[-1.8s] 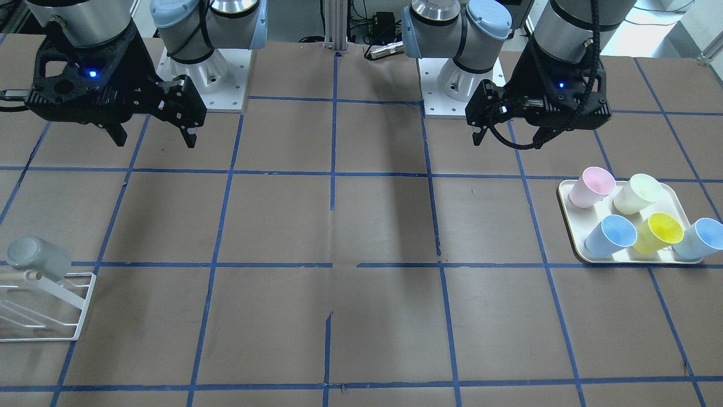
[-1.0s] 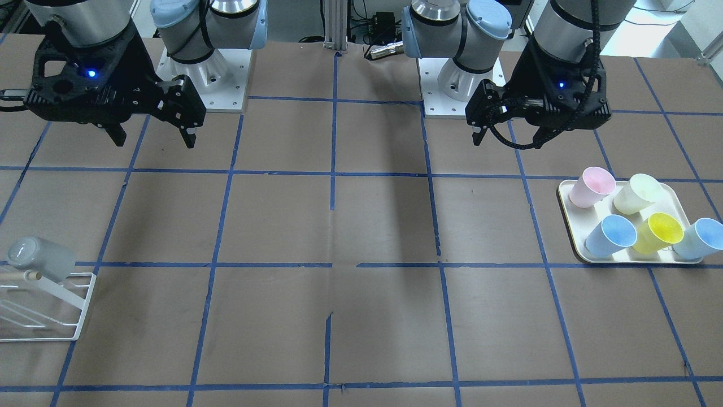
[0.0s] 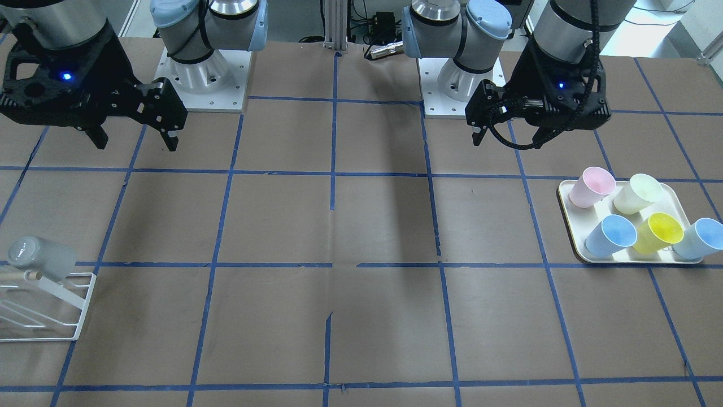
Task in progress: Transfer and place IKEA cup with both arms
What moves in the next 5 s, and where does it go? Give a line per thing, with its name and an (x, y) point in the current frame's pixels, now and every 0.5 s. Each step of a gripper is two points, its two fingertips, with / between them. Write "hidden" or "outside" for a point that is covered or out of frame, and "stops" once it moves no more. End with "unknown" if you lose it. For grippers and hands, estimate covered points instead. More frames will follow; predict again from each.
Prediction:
pale grey plastic cup: (40, 257) (40, 257) (40, 257) (40, 257) (40, 257) (40, 257) (40, 257) (39, 257) (38, 258) (32, 234) (42, 195)
robot's right gripper: (171, 147)/(107, 146) (89, 157)/(23, 156) (38, 193)/outside (38, 225)/outside (44, 240)/outside (54, 247)/(4, 248) (61, 250)/(13, 252) (60, 254)/(21, 255) (54, 253)/(19, 255) (42, 224)/(4, 225) (45, 177)/(3, 178)

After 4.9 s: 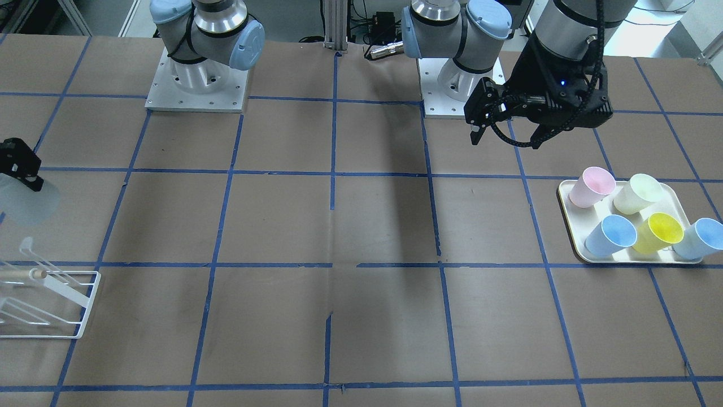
pale grey plastic cup: (28, 200) (87, 181) (145, 161) (201, 142) (244, 123) (270, 103) (296, 83) (307, 77) (314, 74) stops
robot's left gripper: (531, 145)/(476, 142) (522, 143)/(470, 135) (487, 147)/(451, 125) (428, 151)/(413, 118) (399, 160)/(399, 119) (357, 146)/(366, 102) (346, 142)/(361, 102) (321, 130)/(336, 94) (314, 119)/(330, 84) (311, 109)/(321, 82) (310, 99)/(316, 83)
robot's right gripper: (40, 188)/(0, 189) (82, 153)/(39, 155) (163, 147)/(122, 149) (221, 132)/(186, 140) (258, 104)/(235, 118) (288, 79)/(275, 99) (297, 64)/(288, 87) (309, 55)/(298, 79) (313, 56)/(302, 79) stops

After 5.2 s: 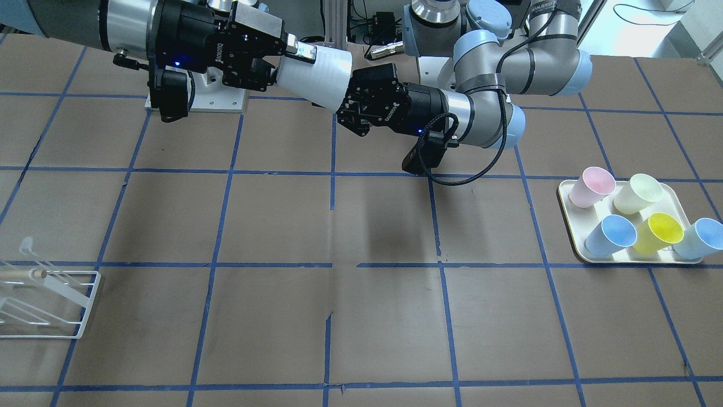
pale grey plastic cup: (315, 76) (319, 77) (322, 78) (348, 107) (397, 167) (469, 162) (546, 144) (616, 130) (663, 129) (693, 134) (695, 156)
robot's left gripper: (311, 97)/(316, 84) (315, 90)/(316, 88) (317, 88)/(317, 86) (340, 125)/(340, 123) (401, 181)/(401, 180) (474, 189)/(473, 188) (561, 154)/(559, 154) (635, 134)/(633, 134) (680, 134)/(679, 133) (714, 137)/(712, 136) (714, 161)/(713, 160)
robot's right gripper: (314, 58)/(303, 81) (310, 51)/(295, 84) (292, 59)/(272, 90) (236, 103)/(206, 120) (197, 136)/(149, 137) (204, 152)/(148, 147) (199, 161)/(139, 156) stops

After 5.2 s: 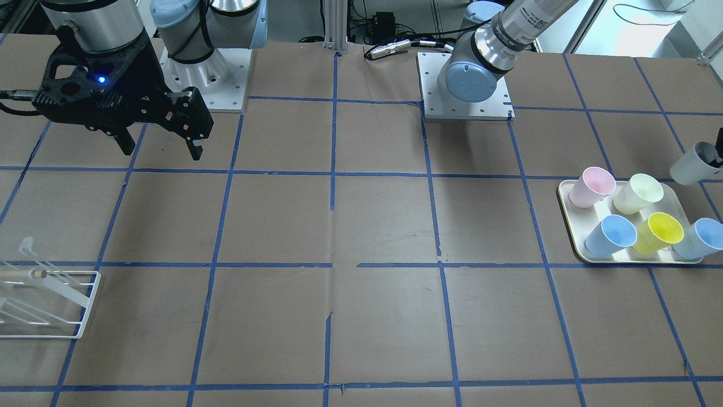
pale grey plastic cup: (694, 164) (690, 181) (687, 190) (684, 193) stops
robot's left gripper: (712, 169)/(710, 169) (707, 190)/(706, 189) (702, 195)/(701, 194) (697, 198)/(695, 197) (693, 201)/(691, 199) (706, 204)/(684, 194) outside/(702, 187) outside outside/(713, 148) (671, 134)/(614, 130) (542, 124)/(489, 126)

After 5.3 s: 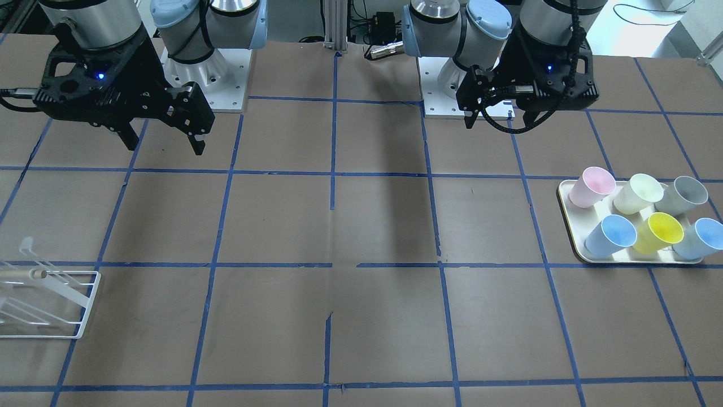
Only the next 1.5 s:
robot's left gripper: (524, 124)/(471, 126) (536, 138)/(481, 139) (544, 141)/(488, 142) (544, 143)/(489, 143)

